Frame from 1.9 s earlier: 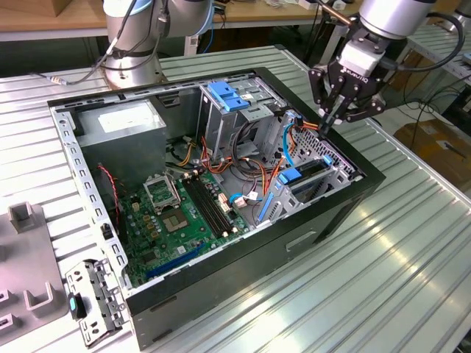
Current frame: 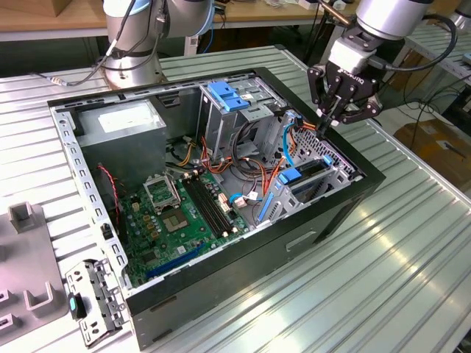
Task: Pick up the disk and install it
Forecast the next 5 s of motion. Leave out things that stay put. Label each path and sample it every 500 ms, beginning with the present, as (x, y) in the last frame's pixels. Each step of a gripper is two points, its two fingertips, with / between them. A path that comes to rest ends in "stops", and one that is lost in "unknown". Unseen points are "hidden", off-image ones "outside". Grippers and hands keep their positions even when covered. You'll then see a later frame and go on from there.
black SATA power connector with colored wires: (319, 134) (319, 134) (318, 134) (317, 134) (315, 134) (313, 136) (312, 139) (313, 144) (314, 152) stops
gripper: (321, 127)/(324, 129) (321, 127)/(324, 129) (321, 128)/(324, 130) (319, 129)/(322, 131) (317, 129)/(320, 132) (317, 131)/(319, 133) (316, 135)/(319, 137) (317, 140)/(319, 142) (318, 148)/(321, 151) (317, 150)/(319, 153) (316, 151)/(319, 154)

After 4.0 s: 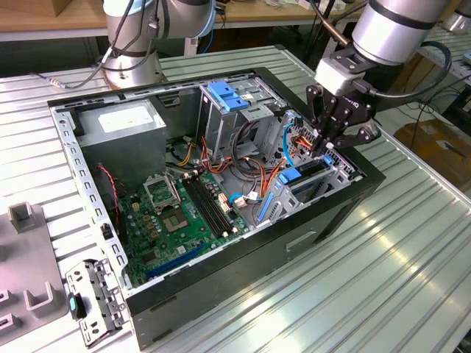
black SATA power connector with colored wires: (314, 152) (313, 154) (313, 156) (313, 157) stops
gripper: (318, 148)/(321, 151) (317, 150)/(319, 153) (316, 151)/(319, 154) (317, 153)/(319, 155) (317, 153)/(320, 156) (317, 154)/(319, 157) (316, 156)/(318, 158) (315, 156)/(317, 159) (314, 158)/(316, 161) (314, 157)/(316, 161) (314, 154)/(319, 159)

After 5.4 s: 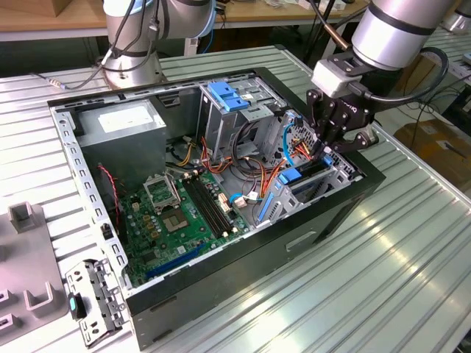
gripper: (316, 151)/(321, 157) (318, 154)/(319, 154) (318, 154)/(319, 154) (318, 154)/(319, 154) (317, 154)/(318, 154) (315, 155)/(315, 155) (315, 154)/(315, 155) (317, 151)/(317, 151) (321, 145)/(321, 145) (323, 141)/(323, 141) (323, 141)/(323, 141)

